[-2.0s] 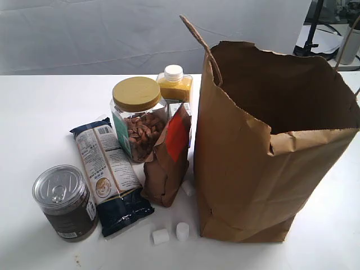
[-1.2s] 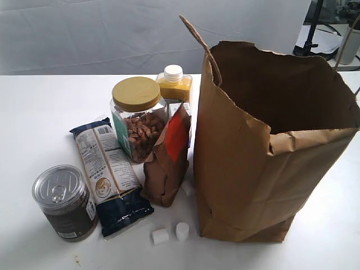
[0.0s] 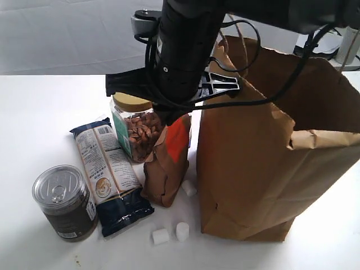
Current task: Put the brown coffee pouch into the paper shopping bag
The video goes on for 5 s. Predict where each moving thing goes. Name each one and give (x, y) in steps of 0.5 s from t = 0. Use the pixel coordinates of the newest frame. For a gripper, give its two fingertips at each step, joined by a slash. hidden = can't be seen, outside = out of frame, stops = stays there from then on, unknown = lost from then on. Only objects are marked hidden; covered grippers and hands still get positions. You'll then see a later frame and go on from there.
brown coffee pouch with red label: (167, 157) (167, 157) (147, 132) (127, 106) (128, 65) (179, 24) hidden (315, 25) (309, 64) (308, 69) hidden
brown paper shopping bag: (274, 140) (278, 138) (277, 138) (276, 137) (276, 136) (276, 136) (276, 136) (276, 136) (276, 136) (275, 130) (272, 120)
robot's right gripper: (162, 123)/(164, 123) (147, 152)/(175, 153) (154, 151)/(158, 151) (127, 106)/(132, 105) (117, 34)/(125, 34) outside outside outside (328, 78)/(335, 75) (303, 81)/(347, 66) outside

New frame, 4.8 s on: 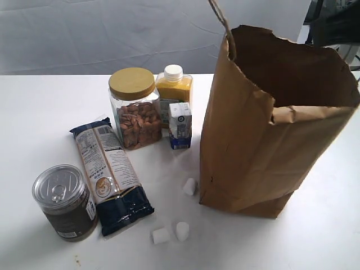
robot's right gripper: (357, 34)/(357, 34) outside outside outside outside outside outside outside stops

